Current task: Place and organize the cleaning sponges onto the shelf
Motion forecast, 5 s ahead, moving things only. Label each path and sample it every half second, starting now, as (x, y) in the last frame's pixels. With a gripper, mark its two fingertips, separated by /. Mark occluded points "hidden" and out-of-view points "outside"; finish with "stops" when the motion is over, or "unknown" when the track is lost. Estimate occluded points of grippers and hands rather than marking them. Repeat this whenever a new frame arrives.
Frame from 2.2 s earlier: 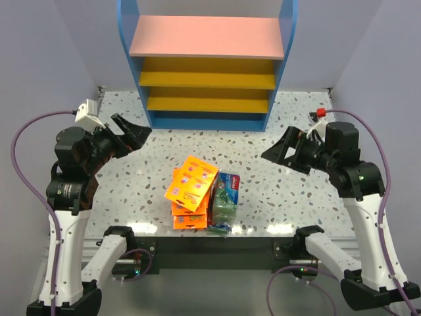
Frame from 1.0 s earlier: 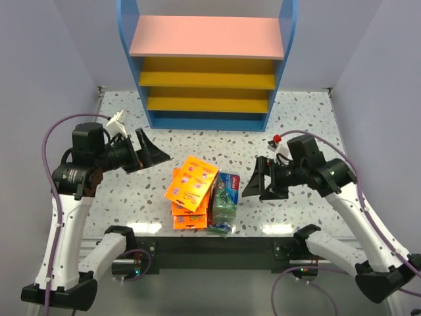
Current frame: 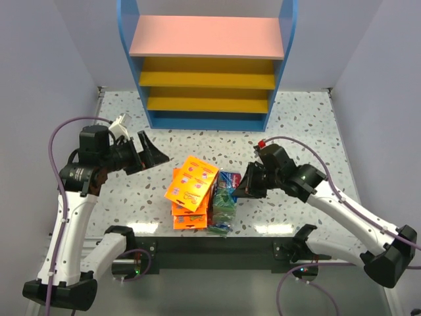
green sponge pack in blue wrapper: (226, 197) (240, 113) (252, 54) (252, 36) (250, 36) (250, 38) (251, 36) (253, 32) (255, 28) stops
robot's left gripper: (151, 164)/(168, 158) (151, 155)/(168, 149) (149, 153)/(167, 149) (150, 153)/(167, 149) (151, 153)/(167, 149) (151, 152)/(167, 148) (151, 153)/(167, 148) (149, 156)/(165, 152) (150, 157)/(166, 152) (156, 191)/(169, 183) (167, 194)/(174, 186)
robot's right gripper: (234, 194)/(234, 194) (257, 123)/(257, 123) (265, 56)/(266, 56) (260, 36)/(261, 37) (257, 25)/(267, 32) (276, 27)/(277, 27) (230, 65)/(230, 65) (243, 53)/(243, 53) (238, 62)/(240, 63) (242, 114)/(255, 115) (243, 132)/(255, 133)

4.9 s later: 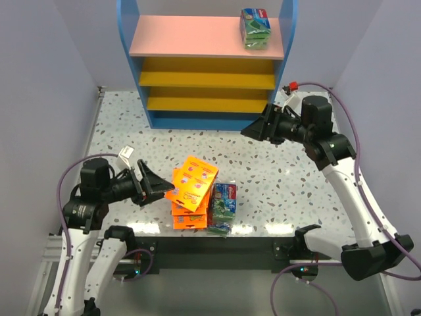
orange sponge box: (192, 183) (195, 183) (196, 178) (195, 141) (188, 101) (171, 76) (167, 68) (170, 67) stops
robot's left gripper: (165, 194)/(174, 185) (170, 194)/(175, 187) (175, 186)/(175, 186) (176, 139)/(176, 139) (171, 104)/(171, 104) (156, 82)/(156, 82) (153, 74)/(153, 74) (160, 73)/(159, 72) (155, 84)/(151, 72) (154, 126)/(157, 118) (151, 150)/(157, 140)
robot's right gripper: (242, 131)/(254, 133) (245, 134)/(256, 135) (245, 137)/(255, 139) (246, 137)/(255, 139) (251, 143)/(260, 144) (253, 146)/(262, 148) (252, 147)/(263, 148) (251, 146)/(263, 148) (249, 148)/(263, 150) (223, 198)/(233, 199) (196, 222)/(206, 225)

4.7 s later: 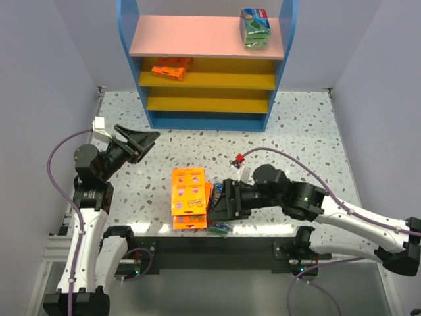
orange sponge box: (189, 192) (189, 192) (185, 188) (187, 188) (229, 126) (241, 93) (248, 78) (250, 73) stops
robot's left gripper: (153, 142)/(158, 132) (149, 153)/(156, 142) (149, 157)/(157, 147) (150, 158)/(158, 147) (150, 156)/(158, 145) (151, 156)/(158, 145) (151, 154)/(159, 144) (151, 152)/(159, 142) (152, 151)/(159, 142) (154, 158)/(161, 148) (156, 163)/(163, 152)
robot's right gripper: (207, 217)/(218, 218) (198, 214)/(206, 220) (194, 205)/(199, 209) (196, 204)/(196, 204) (239, 138)/(239, 139) (247, 106)/(247, 106) (257, 88)/(257, 89) (259, 80)/(259, 80) (260, 71)/(261, 85) (243, 114)/(251, 125) (229, 222)/(239, 225)

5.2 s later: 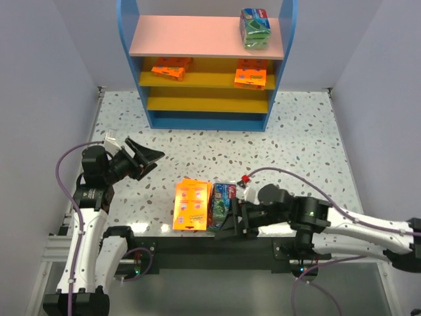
orange sponge box: (191, 205) (191, 205) (190, 204) (185, 195) (193, 187) (212, 128) (211, 95) (209, 79) (210, 76) (210, 71) (207, 68)
robot's left gripper: (156, 163)/(163, 153) (156, 164)/(163, 153) (158, 165)/(166, 154) (159, 165)/(166, 154) (158, 162)/(165, 152) (157, 154)/(164, 143) stops
robot's right gripper: (215, 237)/(227, 240) (189, 234)/(202, 239) (186, 218)/(198, 227) (198, 203)/(202, 207) (209, 193)/(209, 193) (226, 134)/(226, 134) (224, 100)/(224, 100) (221, 84)/(221, 84) (220, 90)/(220, 90) (219, 76)/(219, 76) (216, 73)/(216, 73)

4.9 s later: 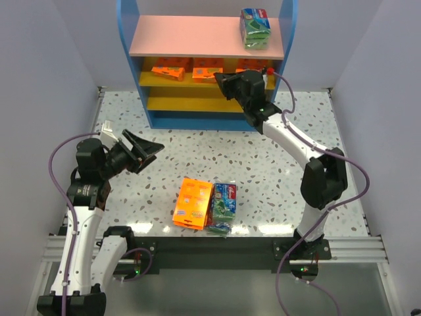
orange sponge box: (193, 203) (193, 203) (193, 203) (193, 203) (193, 203) (193, 203) (193, 203) (199, 191) (198, 168) (183, 125) (174, 105)
robot's left gripper: (155, 156)/(163, 145) (155, 155)/(163, 145) (155, 164)/(163, 152) (162, 206)/(170, 194) (164, 225)/(172, 212) (166, 218)/(174, 206) (178, 222)/(187, 213) (186, 205)/(187, 204) (188, 179)/(188, 179) (179, 134)/(179, 134) (165, 110)/(165, 110)
robot's right gripper: (216, 75)/(216, 75) (211, 64)/(214, 76) (218, 89)/(224, 104) (225, 144)/(236, 153) (229, 167)/(242, 175) (229, 172)/(242, 180) (229, 172)/(241, 180) (231, 172)/(242, 179) (232, 172)/(242, 178) (236, 175)/(245, 182) (238, 176)/(248, 183)

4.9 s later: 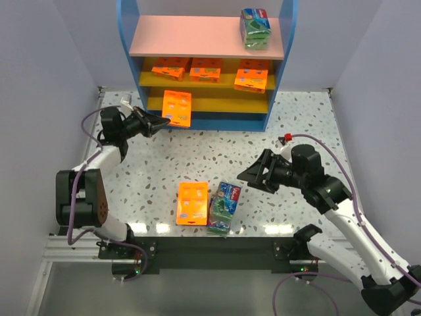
orange sponge box: (177, 109) (168, 97) stops
robot's left gripper: (169, 120)/(169, 120) (162, 102)/(162, 102) (161, 108)/(161, 98) (158, 119)/(159, 108) (160, 165)/(165, 155) (162, 175)/(168, 164) (163, 176)/(169, 166) (165, 180)/(171, 169) (191, 185)/(200, 178) (209, 208)/(222, 202) (209, 214)/(223, 206)
robot's right gripper: (238, 176)/(248, 183) (239, 175)/(249, 182) (241, 158)/(244, 161) (247, 112)/(247, 112) (250, 93)/(250, 93) (250, 80)/(250, 80) (240, 89)/(241, 93) (246, 168)/(257, 174) (247, 205)/(257, 209) (244, 204)/(255, 210) (242, 204)/(253, 209)

